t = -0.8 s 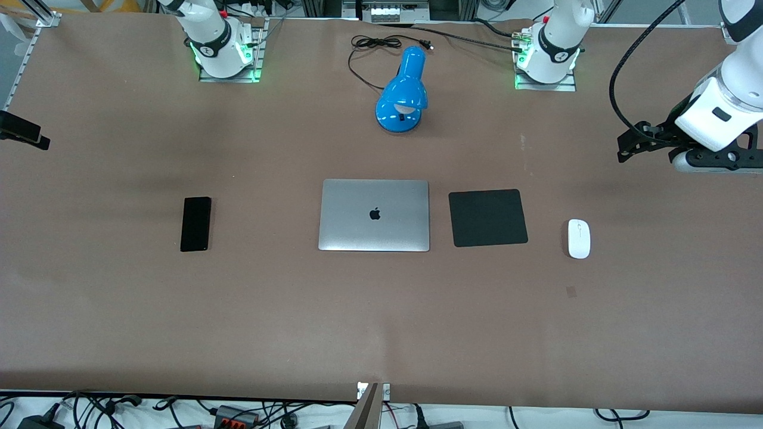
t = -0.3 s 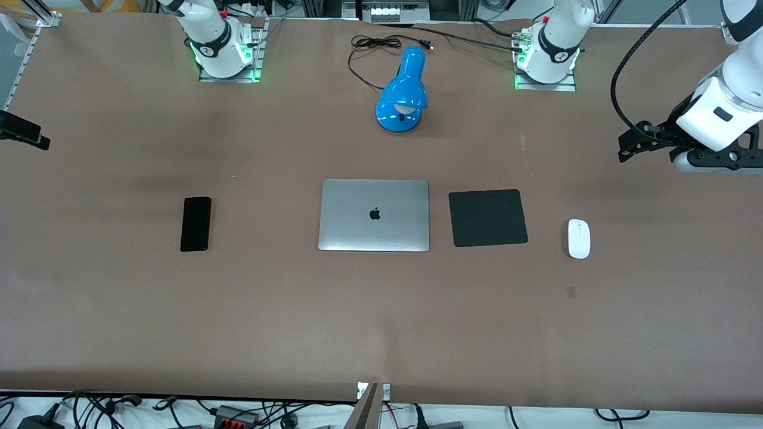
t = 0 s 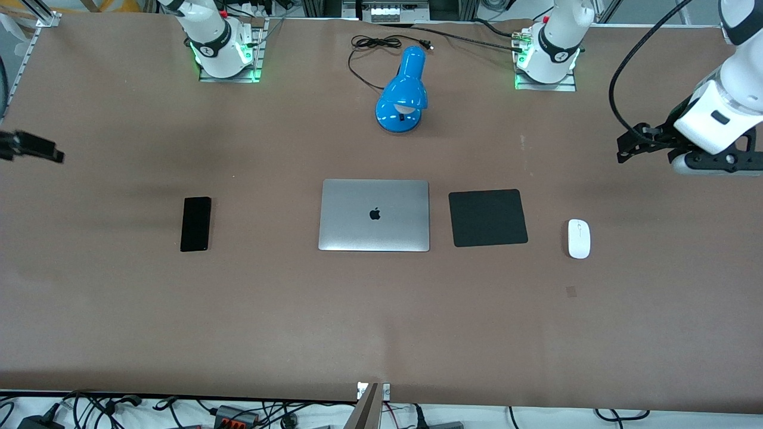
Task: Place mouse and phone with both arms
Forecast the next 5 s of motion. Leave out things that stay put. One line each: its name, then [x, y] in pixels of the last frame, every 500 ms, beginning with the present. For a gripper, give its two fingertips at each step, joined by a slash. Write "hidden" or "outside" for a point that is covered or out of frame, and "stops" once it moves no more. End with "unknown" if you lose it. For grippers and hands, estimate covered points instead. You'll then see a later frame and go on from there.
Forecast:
black phone: [195, 224] [195, 224] [195, 224] [195, 224] [195, 224] [195, 224] [195, 224] [207, 228] [232, 232] [266, 234] [283, 235]
white computer mouse: [578, 238] [578, 238] [578, 238] [578, 238] [578, 238] [580, 242] [597, 230] [581, 209] [544, 201] [509, 206] [492, 210]
robot's left gripper: [619, 159]/[666, 160] [597, 166]/[639, 167] [582, 211]/[618, 211] [569, 237]/[601, 240] [562, 236]/[592, 241] [565, 242]/[585, 245] [583, 237]/[605, 241] [579, 206]/[604, 210] [518, 195]/[543, 196] [489, 207]/[511, 207] [477, 214]/[497, 214]
robot's right gripper: [13, 156]/[59, 158] [117, 220]/[152, 219] [162, 226]/[193, 227] [175, 222]/[205, 223] [176, 222]/[206, 223] [179, 222]/[209, 221] [181, 221]/[210, 220] [185, 223]/[208, 222] [244, 231]/[268, 229] [270, 233]/[295, 232] [264, 237]/[295, 237]

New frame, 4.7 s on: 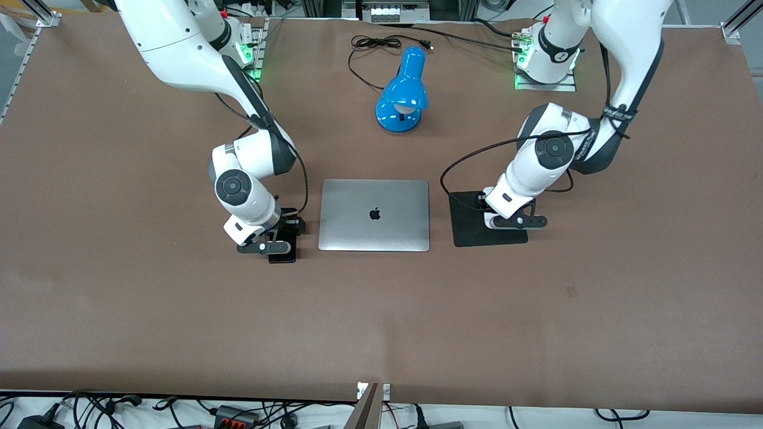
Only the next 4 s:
robot's left gripper: [481, 210]/[502, 210] [480, 218]/[499, 218] [479, 220]/[502, 219] [495, 216]/[528, 215] [567, 178]/[612, 183] [584, 163]/[629, 167] [610, 174]/[651, 173] [626, 159]/[672, 158] [628, 160]/[673, 159]
robot's right gripper: [269, 232]/[296, 232] [235, 244]/[268, 248] [156, 225]/[191, 234] [81, 177]/[120, 186] [49, 155]/[90, 162] [37, 149]/[80, 155] [5, 151]/[52, 157] [10, 152]/[57, 156] [10, 151]/[58, 155]

